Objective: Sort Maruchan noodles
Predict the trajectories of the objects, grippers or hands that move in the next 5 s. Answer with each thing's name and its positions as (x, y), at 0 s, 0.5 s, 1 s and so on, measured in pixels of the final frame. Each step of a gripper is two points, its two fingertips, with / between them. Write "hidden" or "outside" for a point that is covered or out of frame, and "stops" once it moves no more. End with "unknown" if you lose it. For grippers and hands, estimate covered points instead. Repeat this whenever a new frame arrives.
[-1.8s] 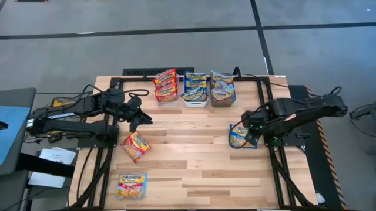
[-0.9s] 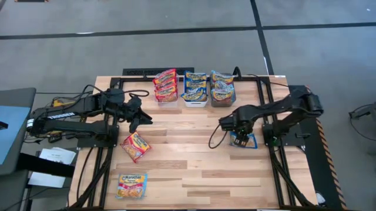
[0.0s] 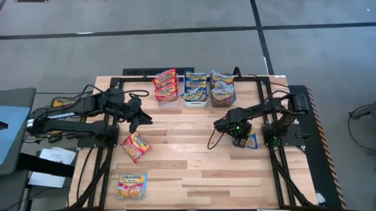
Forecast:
dark blue noodle packet: (244, 137) (237, 135) (227, 132) (202, 106) (196, 94) stops
robot's right gripper: (246, 137)/(248, 133) (246, 135)/(246, 135) (232, 130)/(232, 130) (207, 107)/(207, 106) (201, 90)/(202, 90) (201, 91)/(201, 91) (202, 90)/(202, 90) (200, 95)/(201, 92) (201, 95)/(203, 90) (189, 104)/(190, 100) (188, 99)/(189, 95)

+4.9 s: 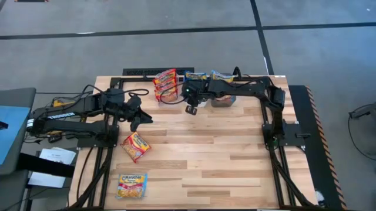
robot's right gripper: (189, 101)/(190, 98) (189, 102)/(190, 98) (187, 100)/(189, 97) (189, 90)/(191, 86) (183, 95)/(184, 91) (187, 96)/(189, 93) (186, 102)/(188, 98) (188, 92)/(190, 88) (194, 92)/(196, 88) (190, 98)/(192, 95) (189, 96)/(191, 92)

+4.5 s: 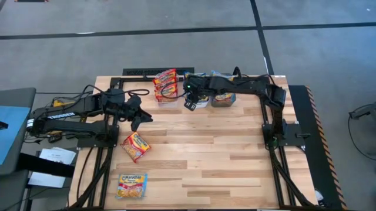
robot's left gripper: (152, 117)/(153, 120) (152, 114)/(153, 118) (152, 110)/(153, 114) (152, 110)/(153, 114) (151, 110)/(153, 114) (145, 106)/(146, 111) (142, 97)/(144, 103) (138, 86)/(141, 94) (138, 106)/(138, 114) (135, 123)/(134, 130) (136, 132)/(135, 139)
robot's right gripper: (190, 98)/(192, 95) (189, 96)/(191, 92) (190, 92)/(192, 88) (191, 96)/(193, 92) (192, 97)/(194, 93) (196, 107)/(198, 103) (199, 116)/(201, 111) (201, 116)/(203, 111) (201, 120)/(202, 116) (201, 130)/(201, 125) (198, 136)/(199, 131)

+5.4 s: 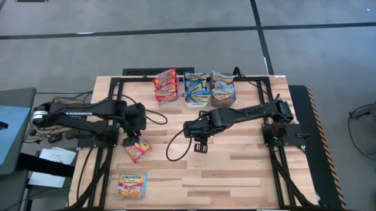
red noodle packet: (136, 147) (136, 147) (136, 147) (135, 148) (134, 151) (132, 154) (138, 151) (152, 140) (165, 112) (166, 95) (166, 91)
robot's left gripper: (141, 136)/(140, 142) (144, 138)/(144, 144) (146, 140)/(145, 146) (145, 140)/(144, 147) (141, 144)/(140, 150) (143, 150)/(143, 152) (149, 148)/(149, 148) (159, 139)/(159, 139) (171, 108)/(171, 108) (172, 87)/(172, 87) (170, 85)/(170, 85)
robot's right gripper: (197, 137)/(198, 132) (197, 137)/(197, 132) (196, 137)/(197, 132) (195, 138)/(195, 133) (195, 139)/(196, 134) (195, 139)/(196, 134) (195, 134)/(196, 130) (203, 119)/(204, 115) (208, 110)/(210, 105) (213, 99)/(215, 95) (216, 98)/(218, 93)

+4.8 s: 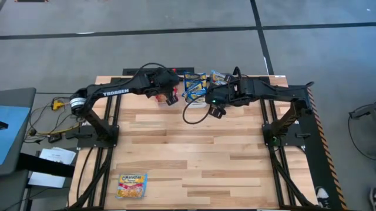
robot's left gripper: (171, 85)/(171, 85) (169, 83)/(169, 83) (167, 84)/(167, 84) (167, 84)/(168, 85) (166, 85)/(168, 88) (177, 90)/(178, 92) (177, 91)/(178, 94) (179, 83)/(181, 85) (184, 86)/(185, 88) (177, 90)/(178, 92) (175, 95)/(177, 97)

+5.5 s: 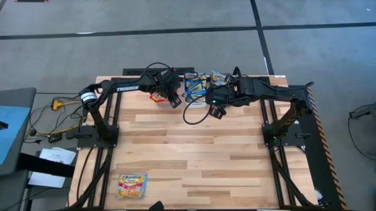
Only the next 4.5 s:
red noodle packet: (162, 93) (165, 94) (169, 96) stops
robot's left gripper: (174, 94)/(176, 97) (177, 100)/(178, 103) (177, 96)/(179, 98) (164, 99)/(165, 102) (150, 114)/(151, 117) (141, 139)/(141, 143) (131, 153)/(131, 157) (128, 154)/(128, 162) (131, 164)/(132, 171) (133, 177)/(134, 184)
robot's right gripper: (215, 99)/(217, 94) (215, 99)/(217, 94) (215, 99)/(217, 94) (214, 104)/(217, 100) (213, 115)/(215, 110) (213, 128)/(216, 120) (212, 132)/(216, 124) (212, 133)/(216, 125) stops

